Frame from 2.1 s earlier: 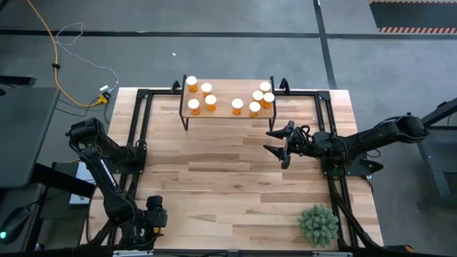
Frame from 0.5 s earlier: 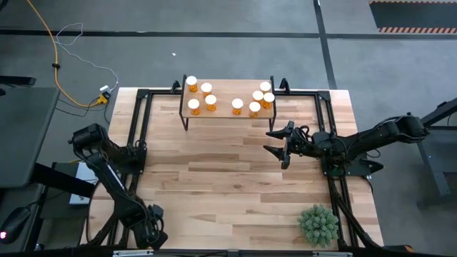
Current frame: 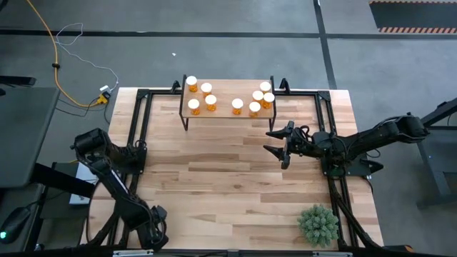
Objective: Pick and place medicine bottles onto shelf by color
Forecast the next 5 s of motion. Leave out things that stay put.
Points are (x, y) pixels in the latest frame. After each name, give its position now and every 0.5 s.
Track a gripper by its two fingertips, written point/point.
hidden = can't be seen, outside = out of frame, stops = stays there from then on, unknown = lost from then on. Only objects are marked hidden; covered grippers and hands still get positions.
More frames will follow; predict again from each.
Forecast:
orange pill bottle with white cap: hidden (148, 240) (187, 186) (221, 134) (222, 115) (223, 111) (220, 106) stops
orange pill bottle with white cap: (194, 106) (194, 106) (194, 106) (194, 106) (194, 102) (193, 101) (192, 98) stops
robot's left gripper: (145, 232)/(154, 242) (152, 231)/(157, 239) (189, 185)/(191, 195) (222, 128)/(226, 137) (221, 104)/(228, 111) (222, 105)/(228, 111) (217, 102)/(225, 107) (218, 100)/(225, 106) (219, 100)/(227, 107) (218, 99)/(227, 108) (221, 103)/(227, 115)

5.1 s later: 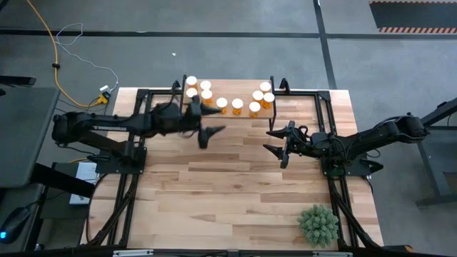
robot's left gripper: (222, 110)/(226, 125) (201, 137)/(201, 154) (184, 131)/(183, 146) (181, 140)/(180, 149) (182, 147)/(182, 147) stops
robot's right gripper: (263, 145)/(266, 133) (263, 145)/(266, 133) (263, 145)/(266, 133) (263, 145)/(266, 134) (263, 144)/(266, 134) (272, 140)/(273, 137) (282, 141)/(282, 141) (285, 142)/(285, 142) stops

